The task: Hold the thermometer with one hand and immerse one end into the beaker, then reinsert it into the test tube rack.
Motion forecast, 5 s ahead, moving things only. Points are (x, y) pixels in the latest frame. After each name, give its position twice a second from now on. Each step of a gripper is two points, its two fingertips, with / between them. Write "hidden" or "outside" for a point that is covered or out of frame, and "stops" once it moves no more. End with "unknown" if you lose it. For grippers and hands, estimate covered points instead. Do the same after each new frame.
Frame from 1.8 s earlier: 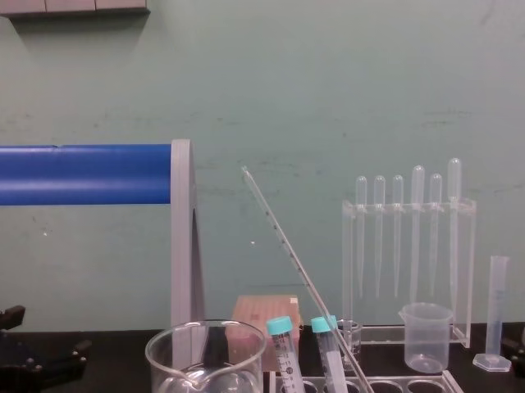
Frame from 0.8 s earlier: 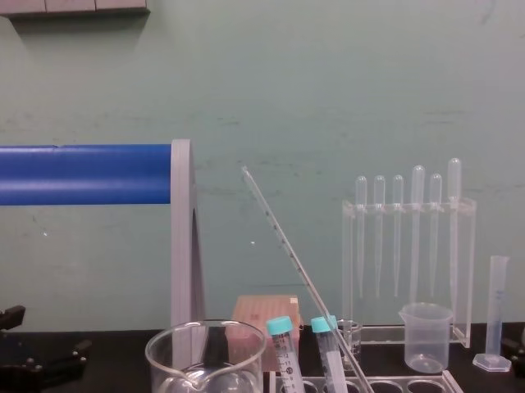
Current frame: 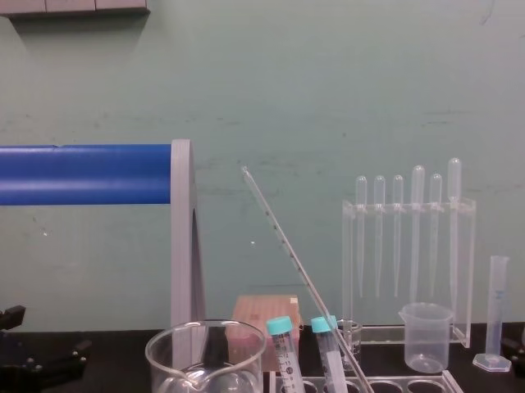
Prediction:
glass thermometer: (331, 319) (331, 319) (331, 319) (331, 319) (331, 319) (331, 319) (331, 319) (330, 311) (330, 289) (329, 267) (304, 214)
right gripper: (504, 347)/(523, 334) (444, 273)/(485, 260) (357, 236)/(399, 221) (288, 247)/(327, 226) (262, 260)/(303, 236) (251, 263)/(292, 239) (249, 263)/(288, 241) (251, 251)/(285, 233) (260, 221)/(285, 209) (270, 191)/(284, 185) outside

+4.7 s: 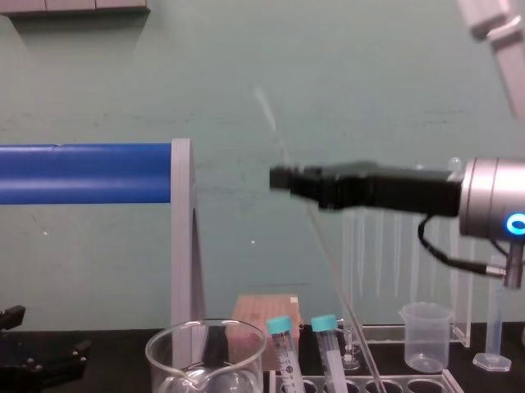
glass thermometer: (329, 259) (287, 184) (245, 109) (210, 65) (203, 144) (197, 223) (199, 252) (202, 265) (197, 267) stops
right gripper: (273, 179)/(284, 175) outside outside outside outside (156, 160)/(168, 159) (159, 172)/(171, 170) (161, 184)/(172, 182) (157, 185)/(168, 184) stops

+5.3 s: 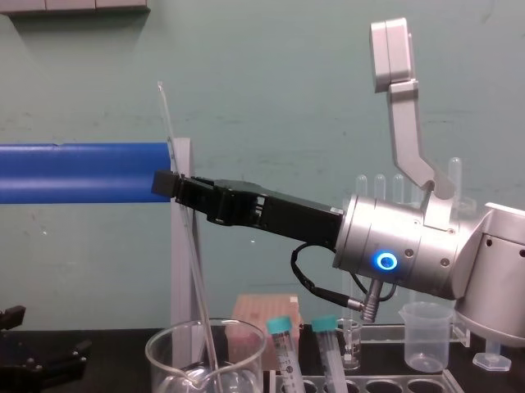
glass thermometer: (195, 264) (195, 266) (196, 266) (196, 266) (196, 266) (195, 266) (196, 217) (216, 88) (280, 36) (343, 126) (356, 204)
right gripper: (155, 183)/(167, 181) (154, 184)/(166, 183) (155, 185)/(166, 183) (155, 185)/(167, 183) (155, 185)/(166, 183) (154, 185)/(165, 183) (158, 138)/(169, 138) (166, 68)/(176, 70) outside (310, 37)/(321, 37) (318, 113)/(329, 113)

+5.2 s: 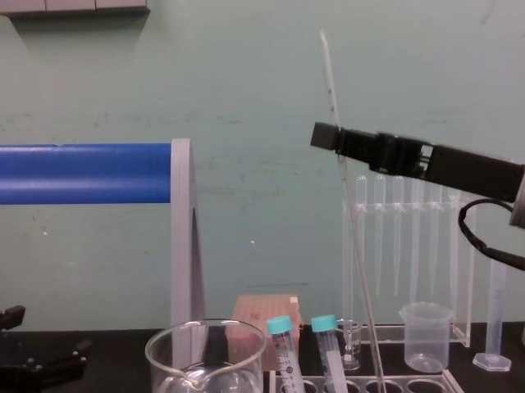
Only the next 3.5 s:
glass thermometer: (354, 219) (346, 262) (348, 298) (348, 307) (347, 306) (333, 319) stops
right gripper: (314, 134)/(325, 134) (299, 184)/(310, 182) (296, 220)/(306, 217) (295, 231)/(304, 227) (288, 231)/(301, 223) (277, 234)/(306, 220) (351, 286)/(392, 267) (426, 337)/(478, 314)

